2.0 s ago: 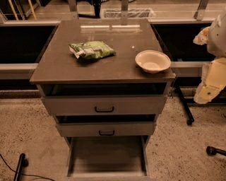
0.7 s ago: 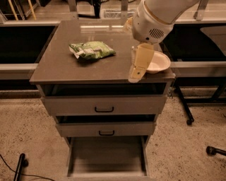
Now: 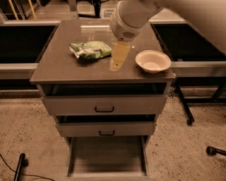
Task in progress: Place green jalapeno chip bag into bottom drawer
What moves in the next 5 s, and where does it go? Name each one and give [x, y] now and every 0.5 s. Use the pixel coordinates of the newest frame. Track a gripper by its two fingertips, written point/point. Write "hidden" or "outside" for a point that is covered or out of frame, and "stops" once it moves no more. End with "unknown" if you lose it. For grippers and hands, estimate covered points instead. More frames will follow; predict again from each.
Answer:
green jalapeno chip bag: [92, 50] [92, 50] [92, 50] [92, 50] [92, 51] [91, 51] [89, 51] [93, 59] [97, 67] [93, 69] [88, 72]
robot gripper: [114, 69]/[111, 25] [102, 64]/[101, 26] [88, 64]/[88, 33] [83, 66]/[83, 40] [81, 64]/[82, 46] [82, 58]/[83, 48] [84, 53]/[83, 48] [93, 51]/[91, 45] [102, 48]/[99, 42] [98, 52]/[96, 46] [95, 55]/[93, 49]

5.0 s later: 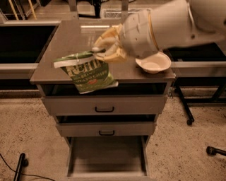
green jalapeno chip bag: [88, 72] [91, 89] [93, 105] [97, 114] [106, 133] [110, 138] [117, 142] [118, 145] [120, 149] [120, 153] [118, 156]
robot gripper: [95, 55]/[93, 49] [97, 74]/[96, 69] [99, 93]/[99, 88] [103, 103]/[102, 98] [113, 127]/[113, 123] [117, 134]/[117, 131] [121, 139]/[122, 135] [123, 144]/[124, 141] [125, 150]/[126, 147] [125, 155]/[126, 151] [122, 157]/[124, 152]

